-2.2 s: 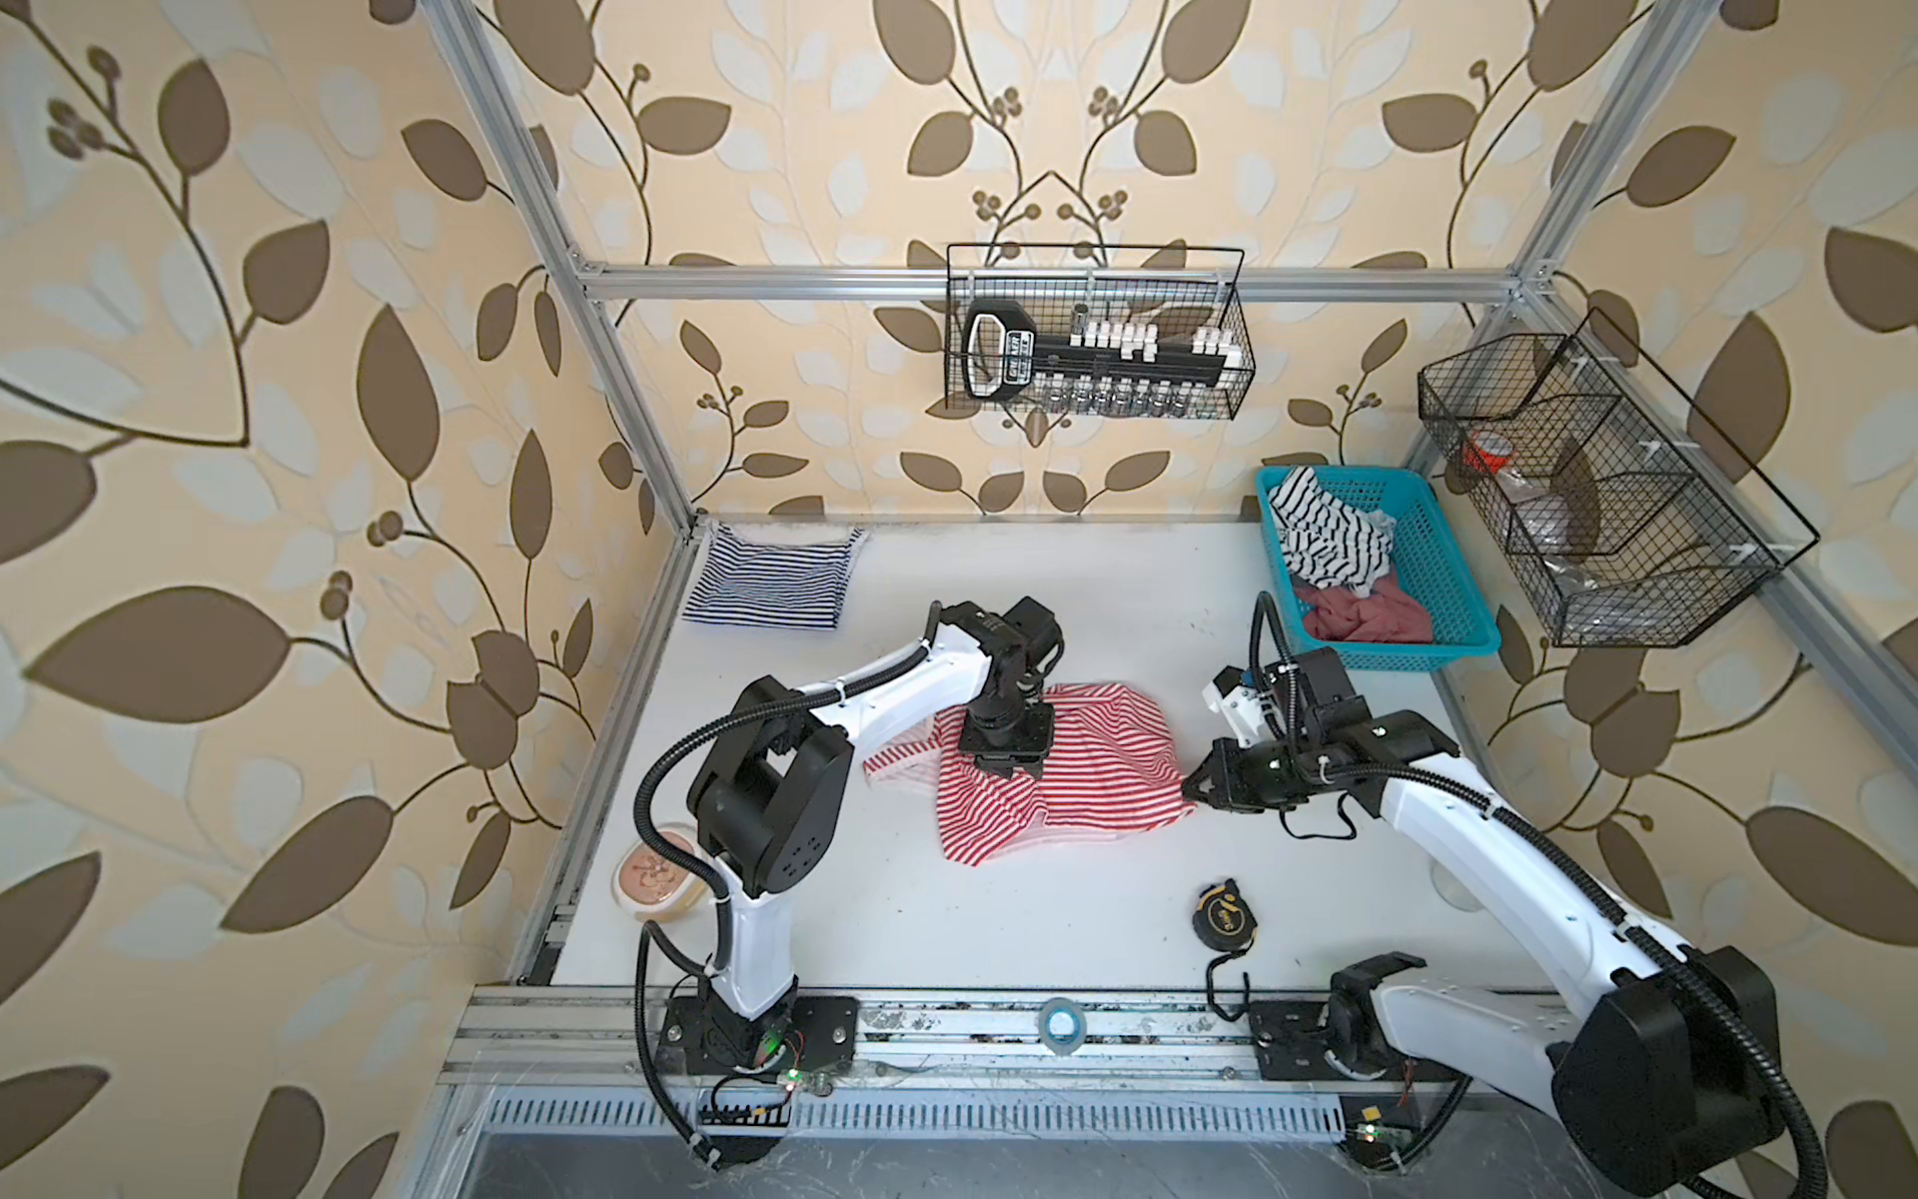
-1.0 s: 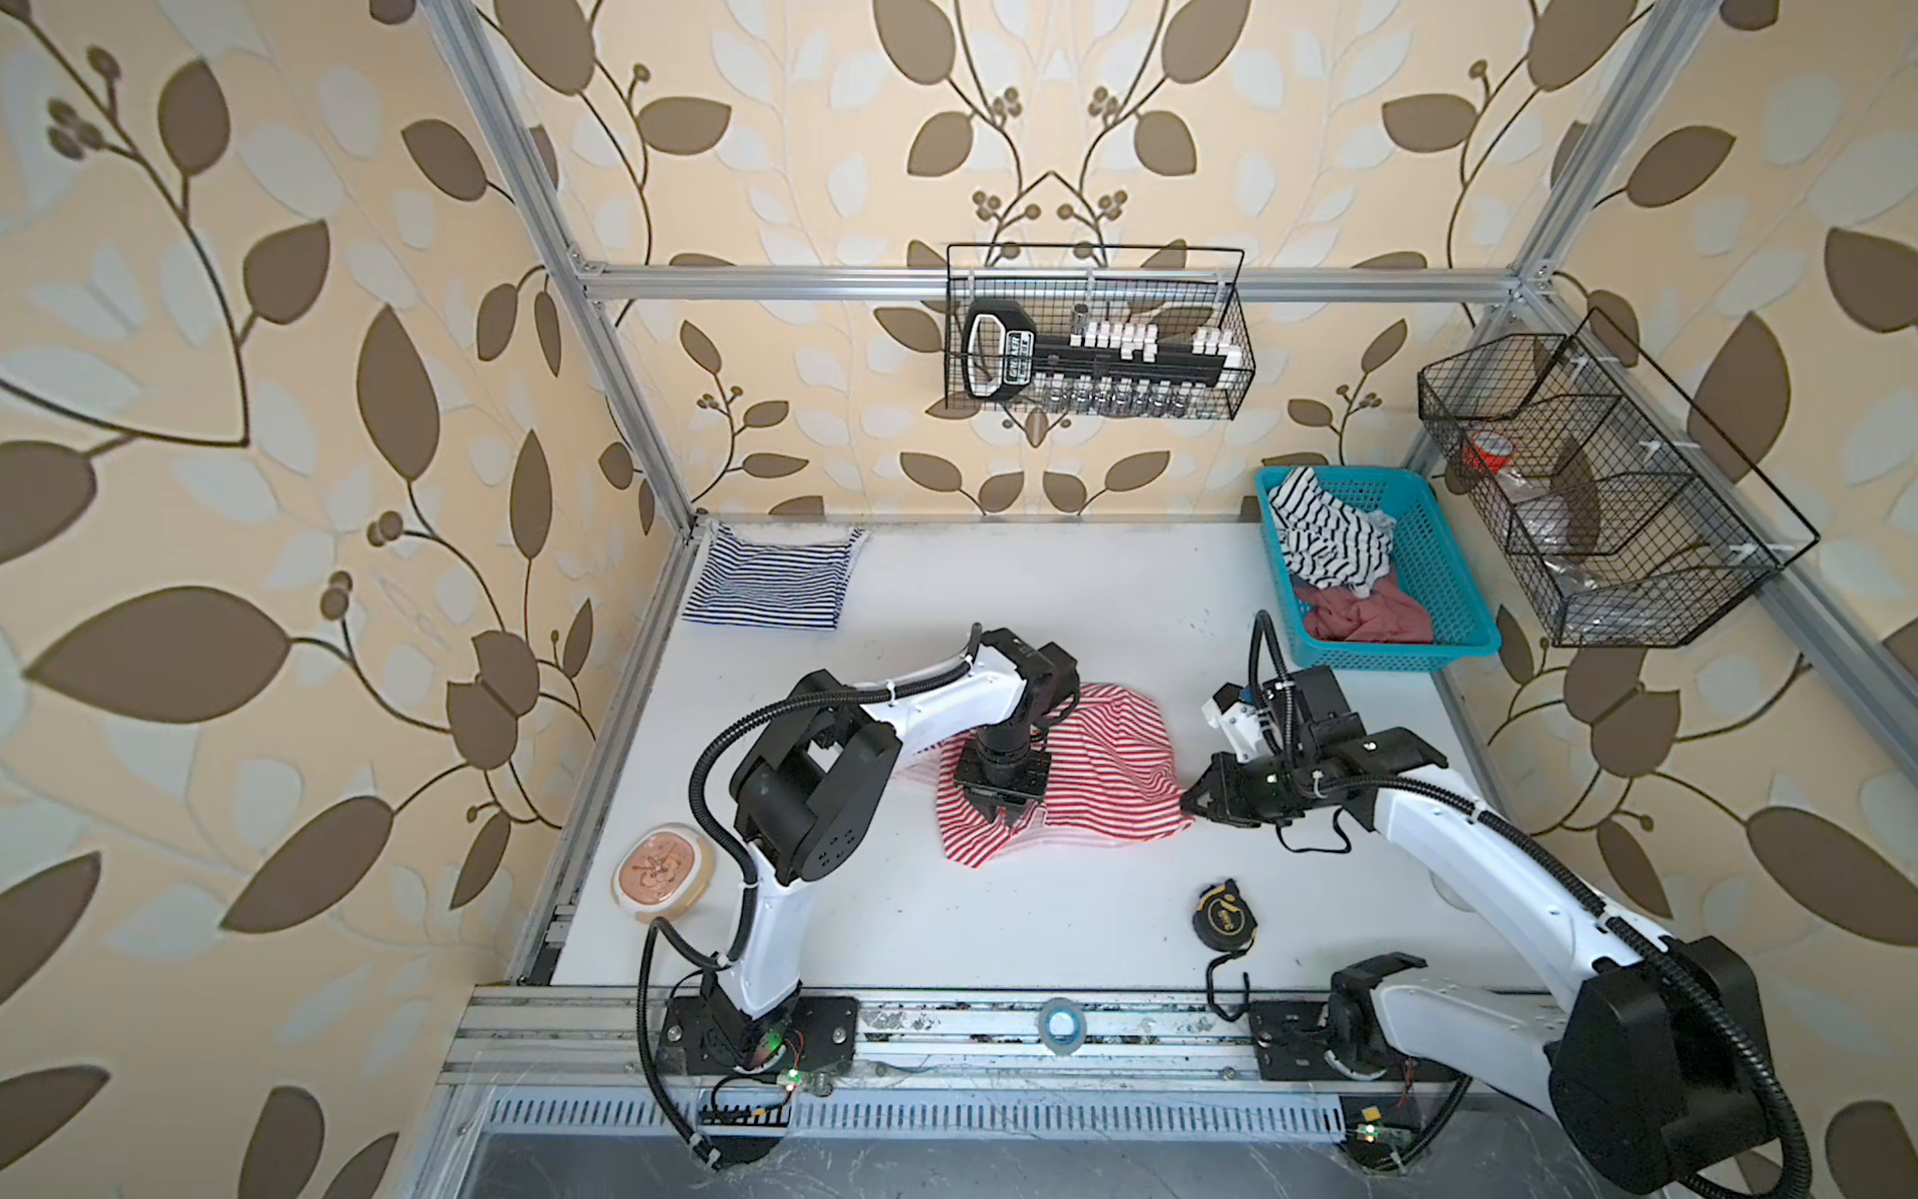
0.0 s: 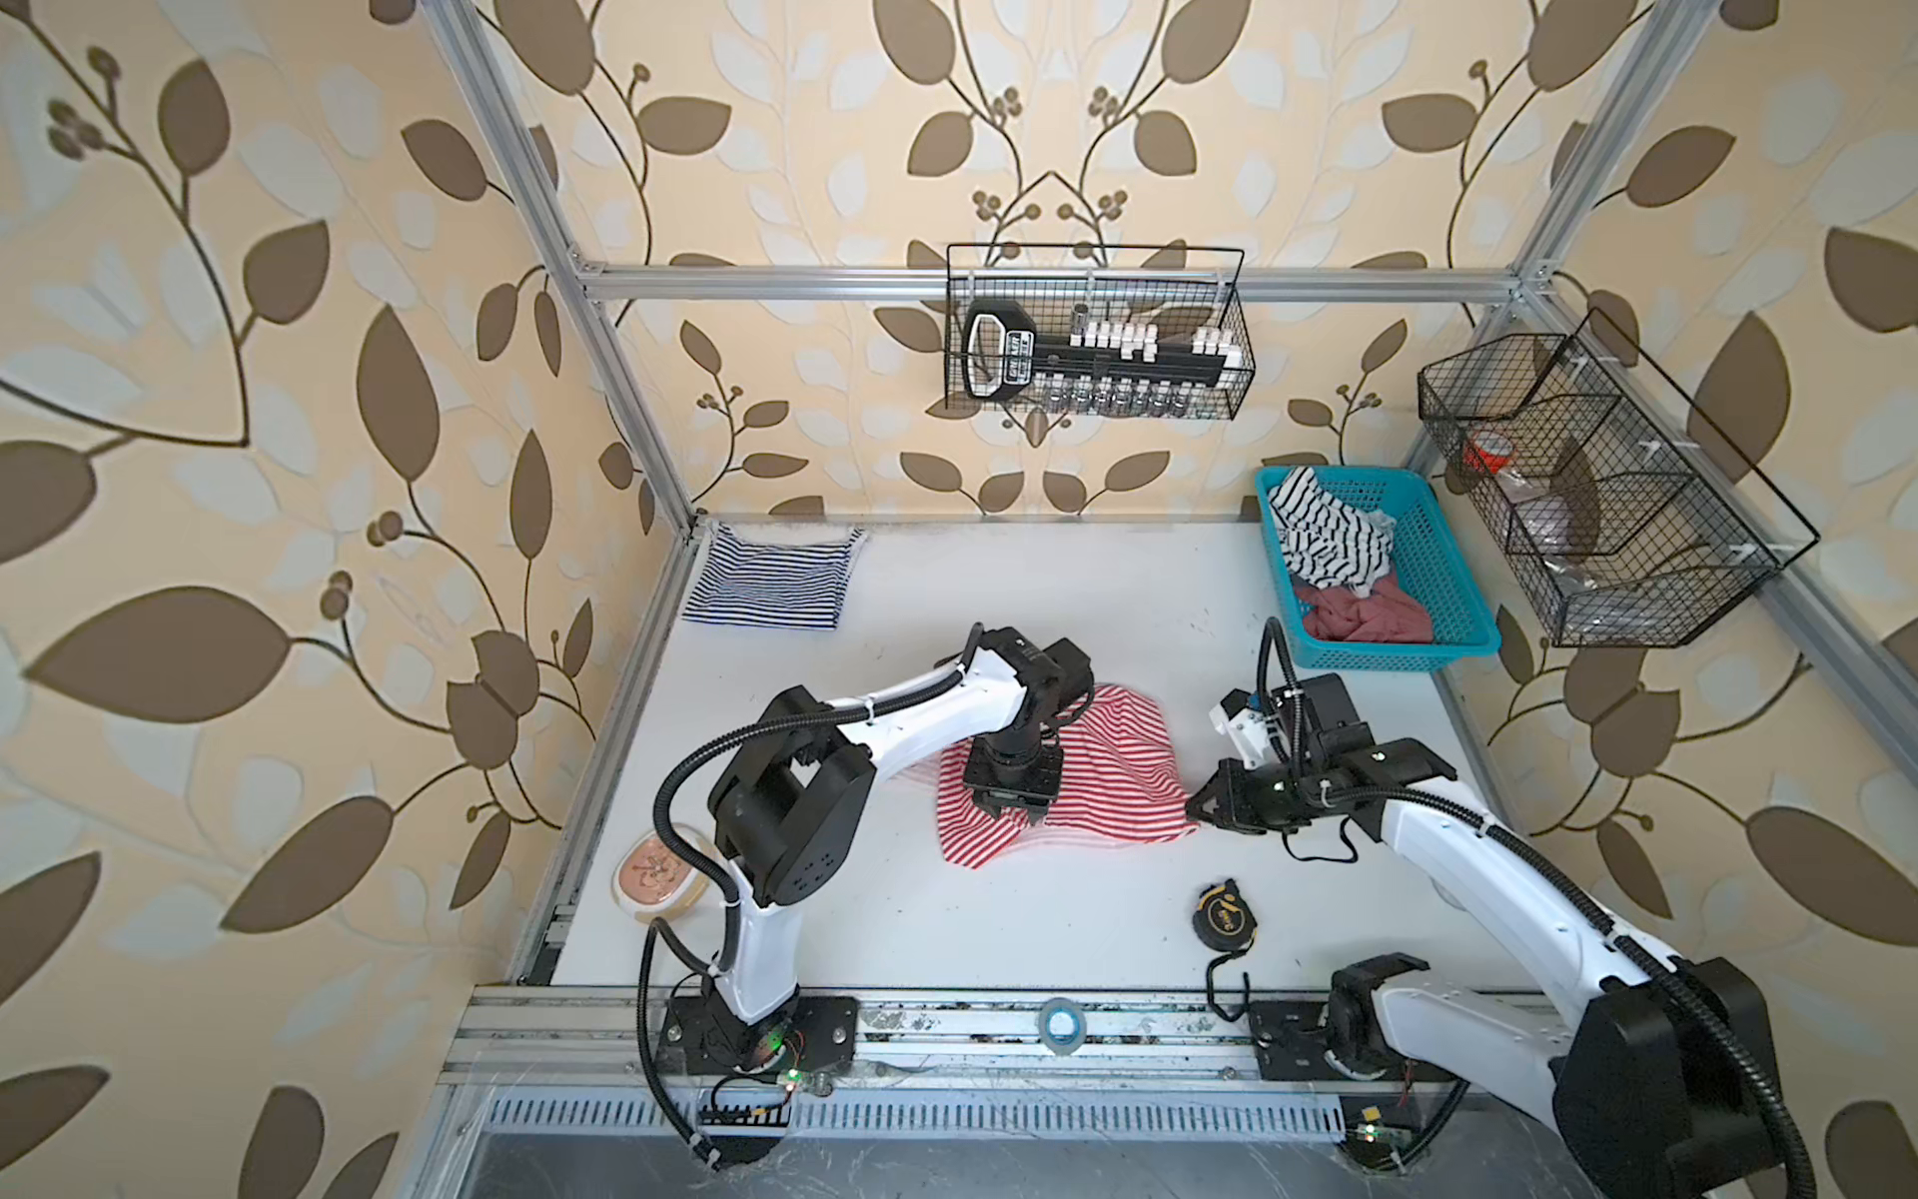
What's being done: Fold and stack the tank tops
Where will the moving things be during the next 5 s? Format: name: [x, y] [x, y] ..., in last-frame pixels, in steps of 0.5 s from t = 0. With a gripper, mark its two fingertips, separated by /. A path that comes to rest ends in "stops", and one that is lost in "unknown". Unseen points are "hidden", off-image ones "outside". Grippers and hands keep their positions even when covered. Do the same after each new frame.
red and white striped tank top: [1052, 770] [1052, 770] [1053, 769] [1055, 745] [1057, 690] [1058, 635] [1041, 573] [1055, 549] [1037, 695] [1040, 740] [1035, 762]
robot's left gripper: [1001, 817]/[1032, 822] [995, 828]/[1026, 833] [999, 831]/[1005, 832] [958, 739]/[960, 739] [868, 527]/[869, 526] [877, 504]/[878, 504] [860, 380]/[861, 379] [894, 496]/[894, 496] [908, 767]/[909, 766] [902, 831]/[916, 824] [900, 820]/[933, 809]
robot's right gripper: [1187, 810]/[1188, 811] [1187, 809]/[1188, 809] [1188, 809]/[1189, 809] [1209, 746]/[1210, 746] [1256, 523]/[1257, 523] [1260, 511]/[1261, 511] [1240, 376]/[1240, 376] [1240, 527]/[1240, 527] [1177, 727]/[1178, 727] [1186, 818]/[1193, 820] [1170, 823]/[1183, 826]

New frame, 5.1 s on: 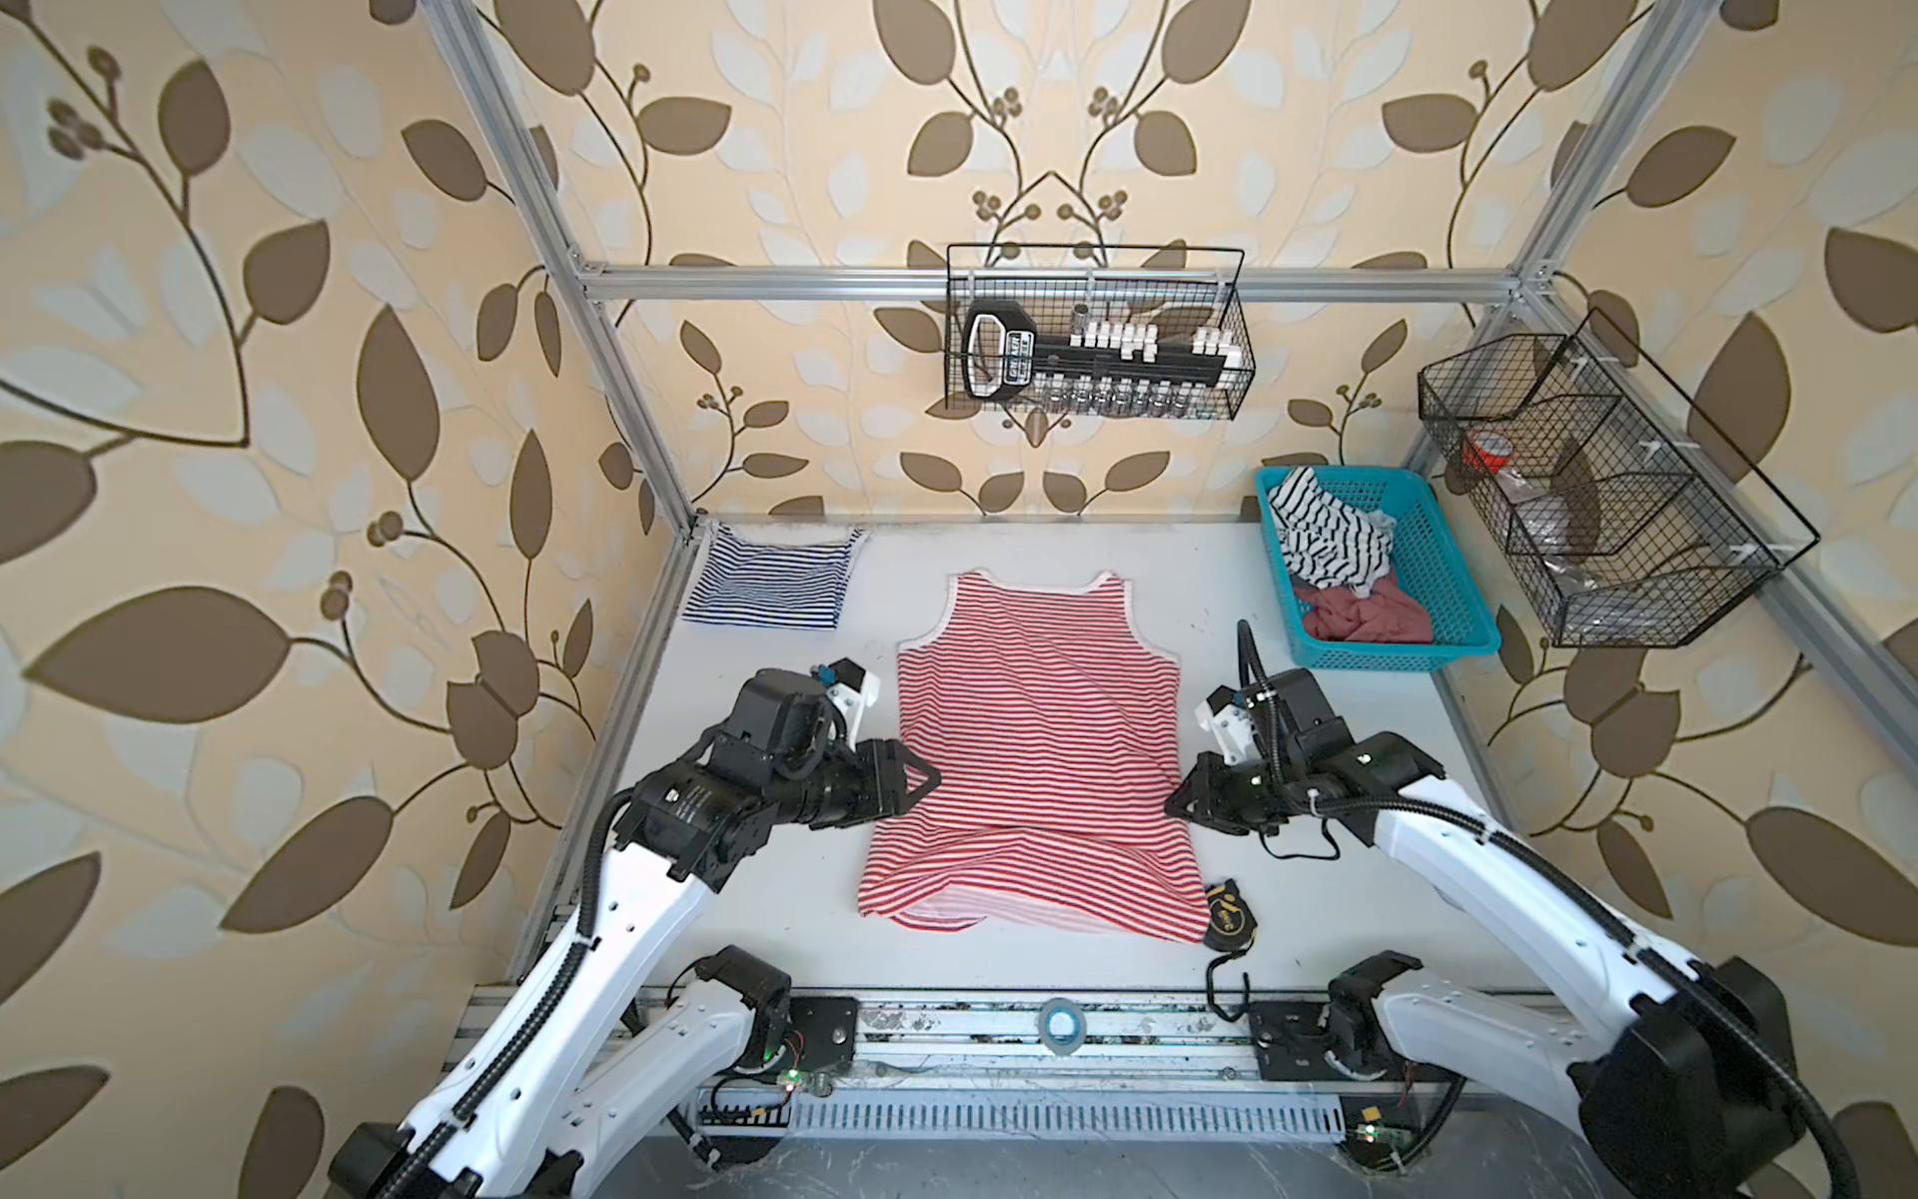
robot's left gripper: [908, 786]/[937, 778] [1000, 644]/[1012, 641] [957, 641]/[966, 636] [944, 654]/[951, 649] [916, 668]/[923, 662] [887, 676]/[899, 666] [996, 642]/[1002, 639] [987, 655]/[991, 653] [937, 653]/[940, 651] [927, 684]/[931, 681] [921, 716]/[927, 711]
robot's right gripper: [1166, 808]/[1173, 811] [1139, 761]/[1140, 761] [1126, 733]/[1126, 733] [1117, 688]/[1117, 688] [1094, 645]/[1094, 645] [1090, 634]/[1091, 635] [1121, 786]/[1121, 786] [1119, 798]/[1120, 798] [1121, 695]/[1122, 695] [1125, 638]/[1126, 638] [1118, 633]/[1120, 634]

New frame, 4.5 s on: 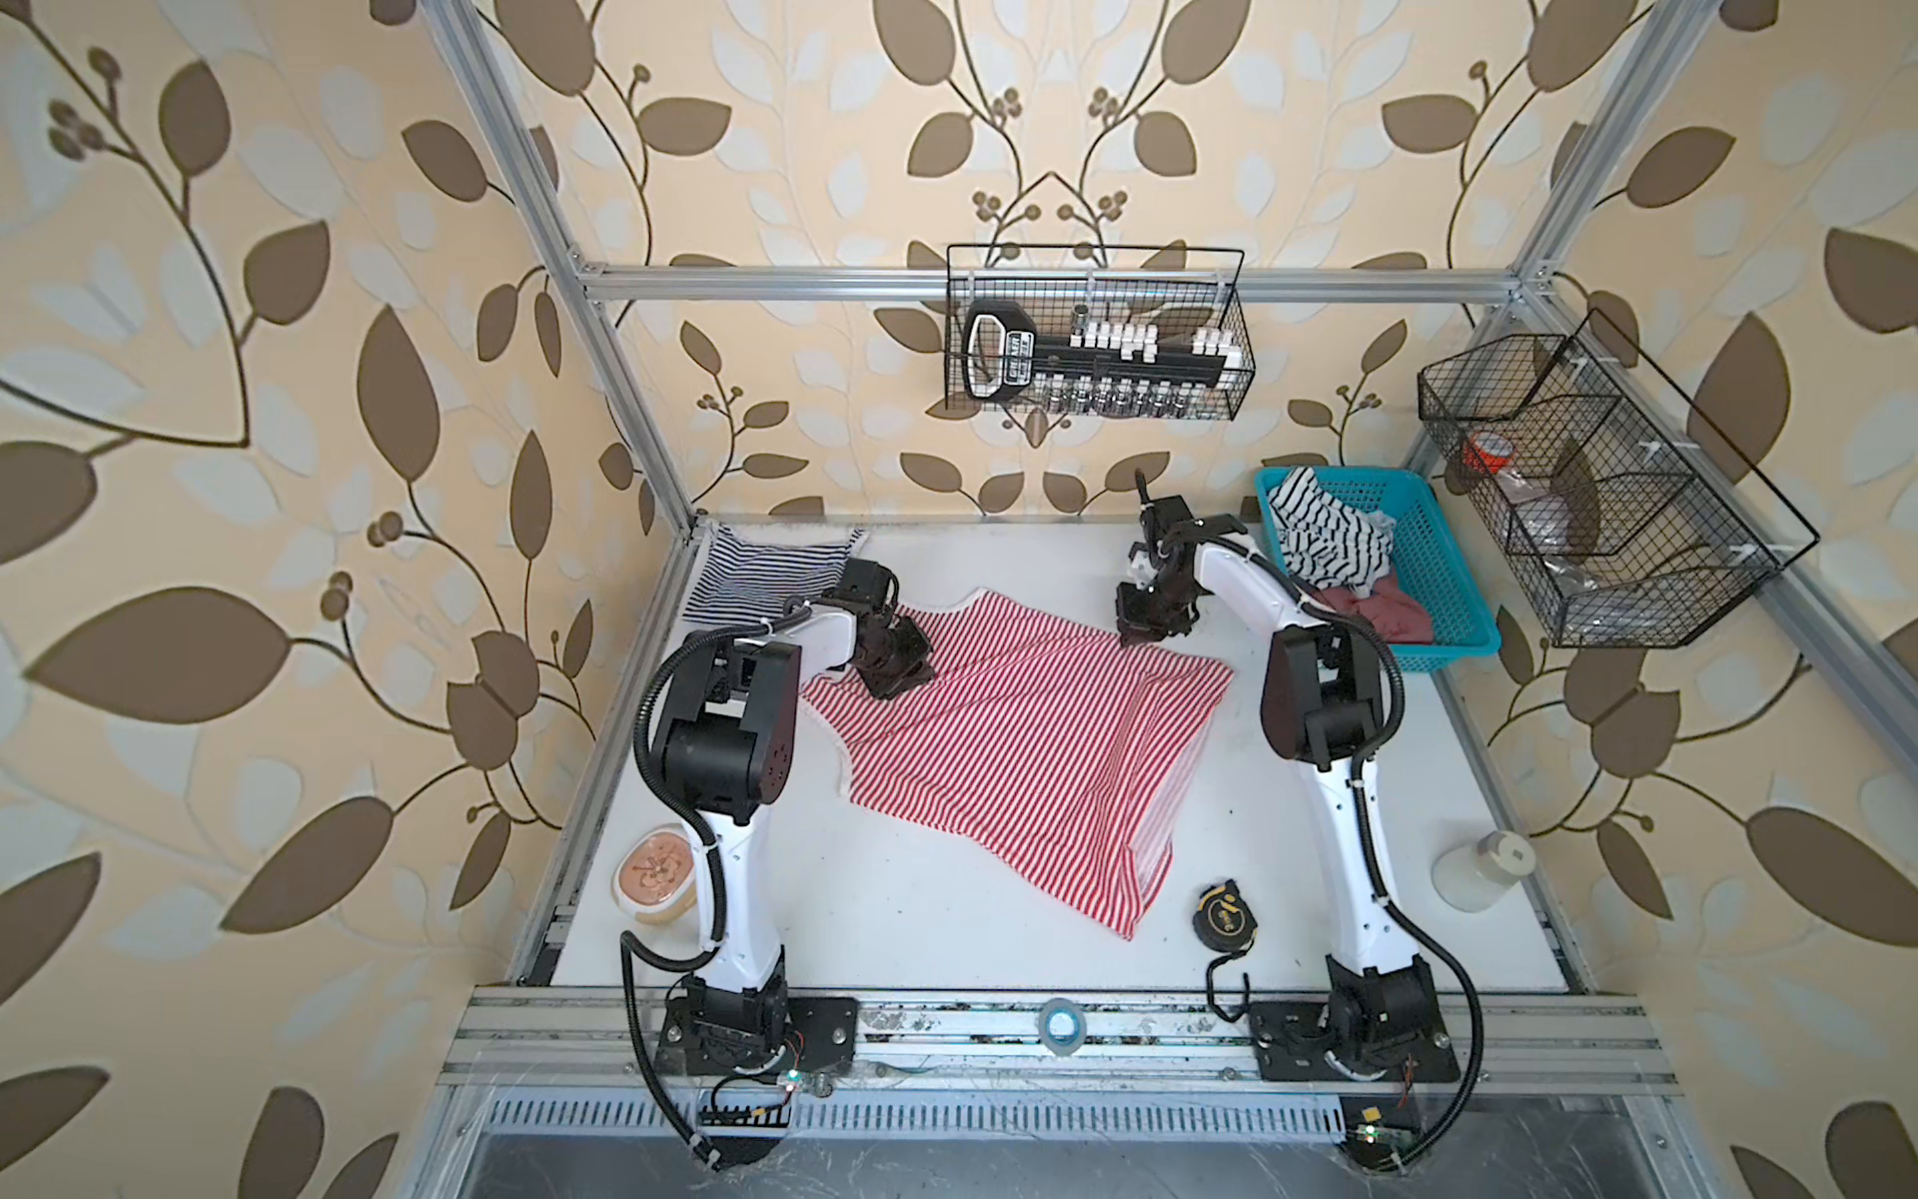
robot's left gripper: [929, 677]/[932, 674] [922, 718]/[926, 713] [949, 609]/[955, 604] [967, 639]/[972, 635] [929, 627]/[929, 626] [903, 619]/[904, 618] [891, 620]/[895, 615] [909, 607]/[912, 606] [926, 711]/[927, 710] [920, 750]/[921, 750] [920, 750]/[921, 750]
robot's right gripper: [1124, 640]/[1125, 640] [1117, 630]/[1117, 630] [1150, 638]/[1164, 640] [1166, 717]/[1180, 720] [1167, 709]/[1180, 712] [1155, 646]/[1168, 649] [1154, 629]/[1169, 632] [1170, 716]/[1178, 717] stops

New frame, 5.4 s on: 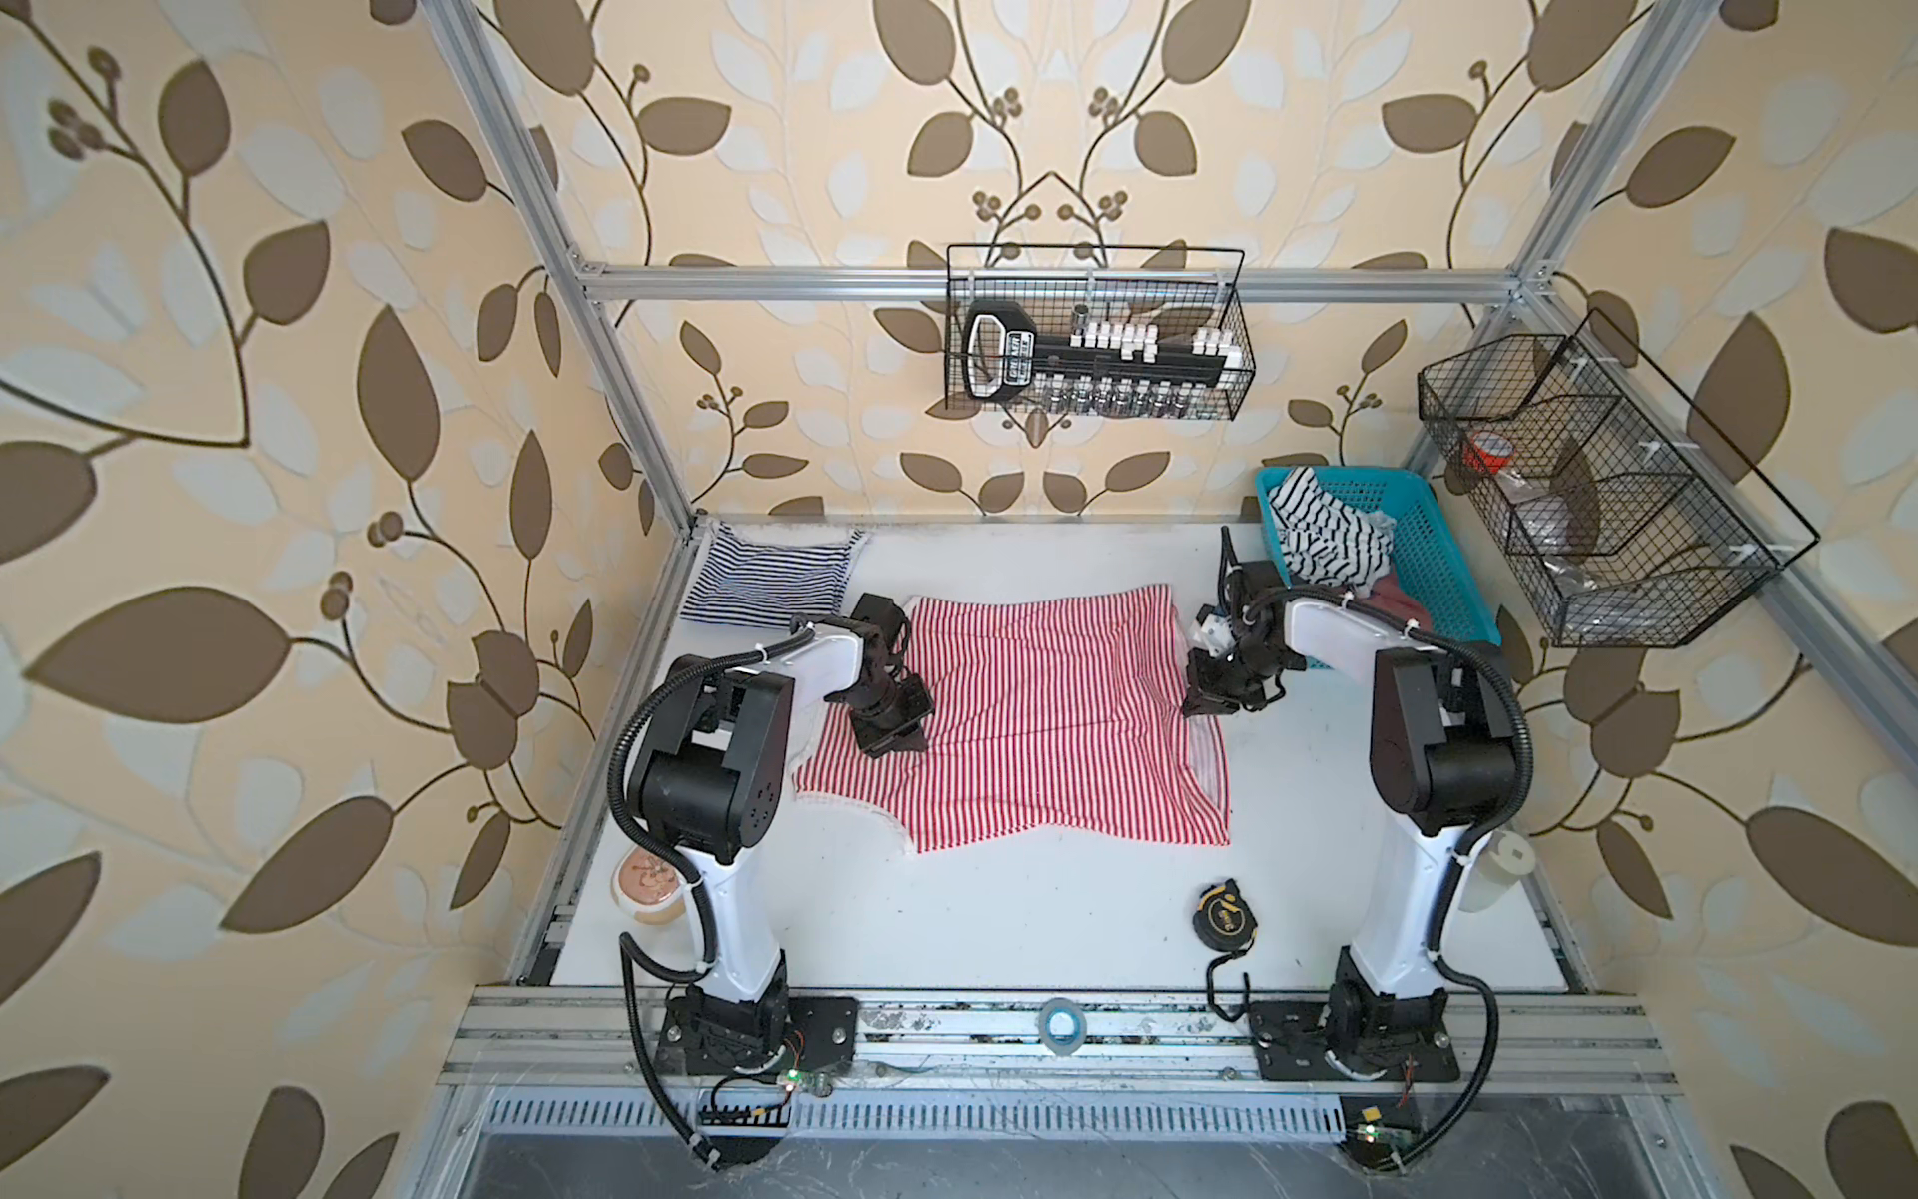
robot's left gripper: [923, 749]/[924, 749] [930, 745]/[931, 745] [931, 745]/[931, 744] [931, 745]/[932, 744] [931, 745]/[932, 744] [931, 745]/[931, 745] [920, 711]/[931, 704] [953, 624]/[961, 618] [964, 613]/[971, 608] stops
robot's right gripper: [1185, 710]/[1186, 710] [1200, 697]/[1201, 698] [1222, 684]/[1231, 687] [1185, 661]/[1199, 665] [1182, 661]/[1182, 661] [1211, 654]/[1212, 655] [1199, 624]/[1213, 630] [1170, 591]/[1182, 598] stops

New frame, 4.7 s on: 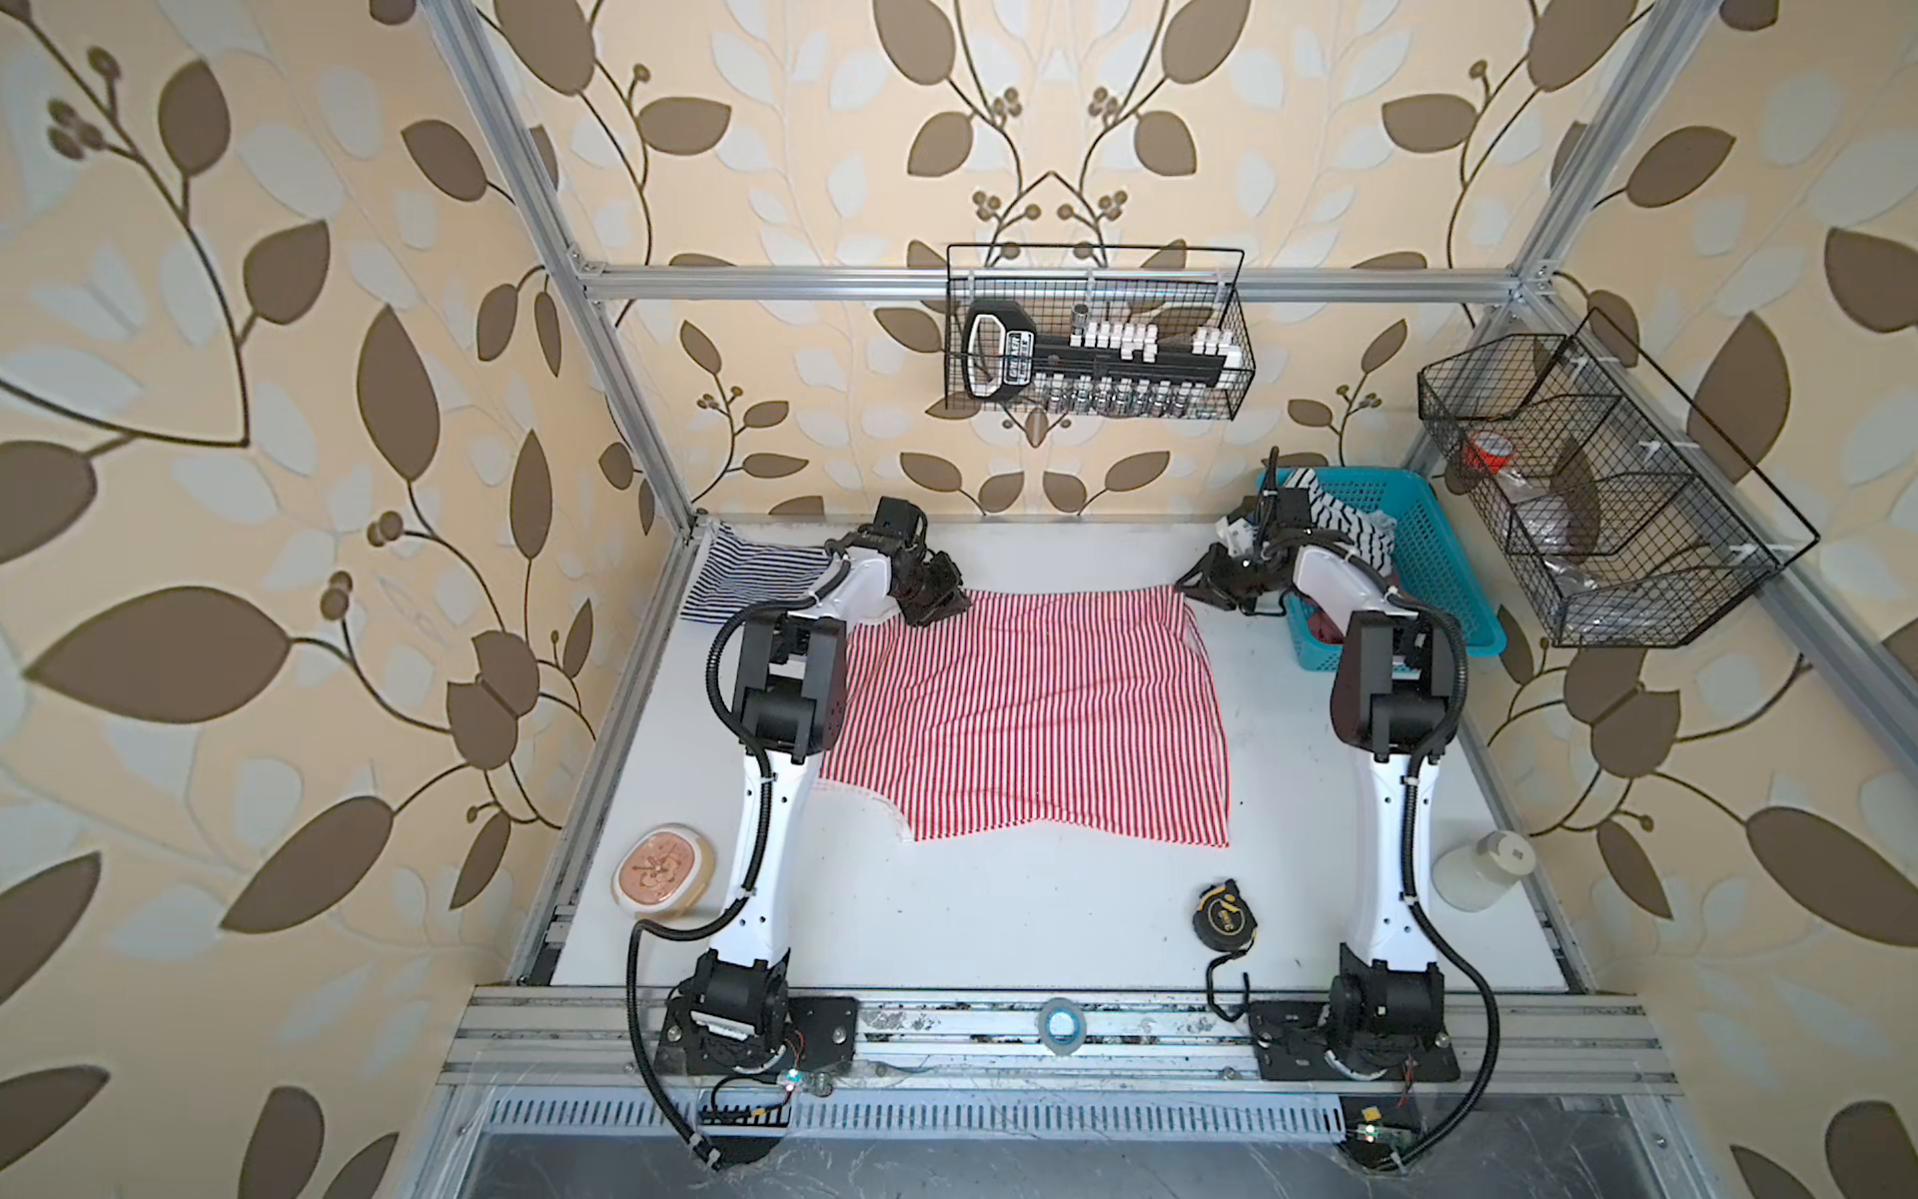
robot's left gripper: [963, 605]/[968, 601] [963, 605]/[968, 602] [957, 603]/[957, 602] [940, 587]/[941, 586] [926, 578]/[939, 564] [890, 674]/[913, 662] [896, 826]/[926, 816] [900, 827]/[930, 813] [907, 831]/[935, 815] [927, 821]/[937, 815] [925, 823]/[925, 823]
robot's right gripper: [1179, 584]/[1187, 590] [1170, 586]/[1177, 591] [1178, 570]/[1178, 570] [1183, 560]/[1187, 563] [1182, 561]/[1193, 569] [1191, 725]/[1209, 730] [1238, 784]/[1260, 791] [1236, 794]/[1258, 802] [1227, 800]/[1245, 807] stops

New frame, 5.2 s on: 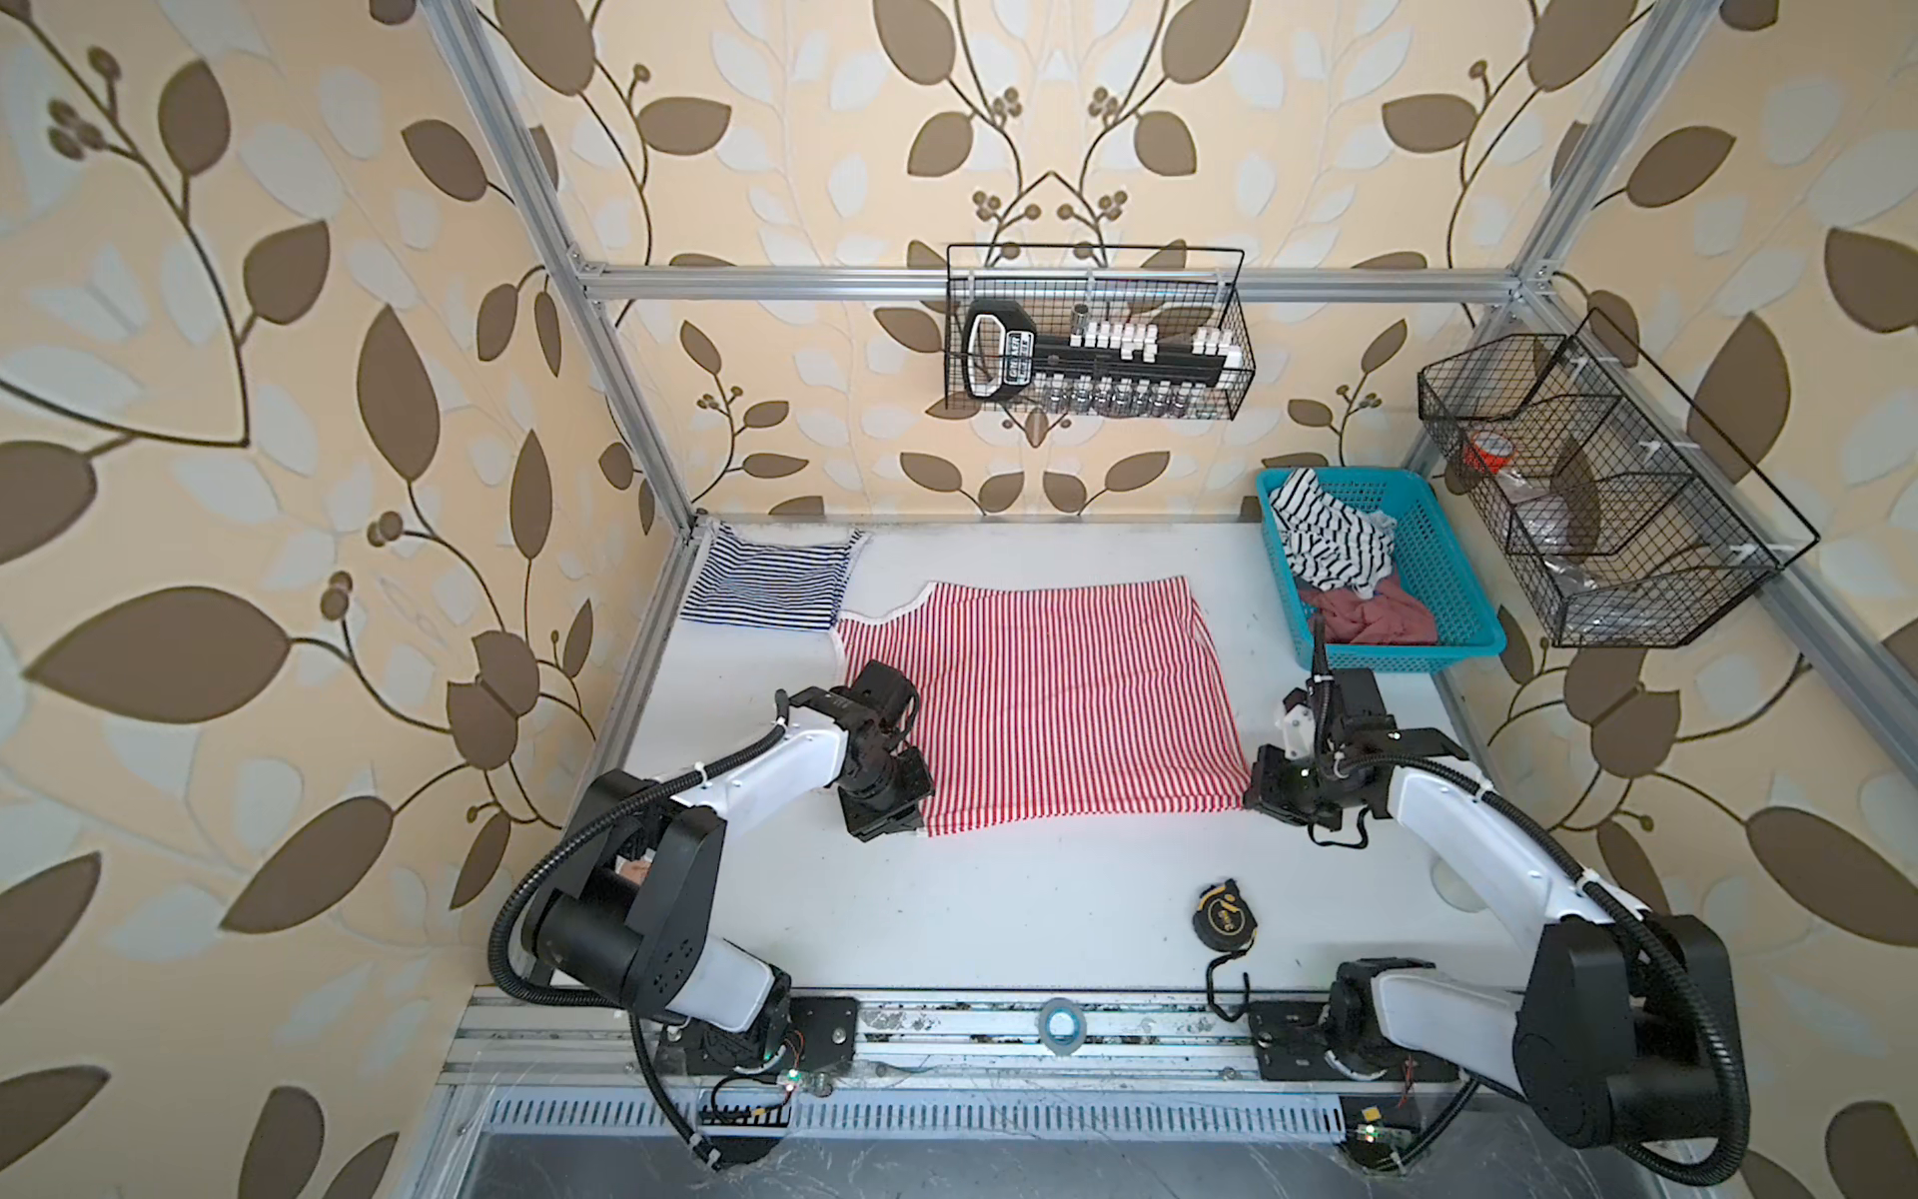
robot's left gripper: [917, 824]/[917, 824] [922, 792]/[922, 792] [925, 763]/[926, 763] [925, 737]/[926, 737] [927, 728]/[928, 728] [920, 734]/[928, 731] [914, 685]/[936, 674] [925, 707]/[929, 705] [950, 731]/[951, 731] [945, 703]/[946, 702] [941, 716]/[942, 716]
robot's right gripper: [1246, 800]/[1247, 800] [1248, 794]/[1249, 794] [1239, 759]/[1240, 759] [1230, 742]/[1231, 743] [1228, 740]/[1229, 741] [1222, 732]/[1230, 737] [1225, 686]/[1241, 696] [1200, 717]/[1201, 717] [1186, 729]/[1187, 729] [1195, 712]/[1196, 712] [1181, 725]/[1182, 725]

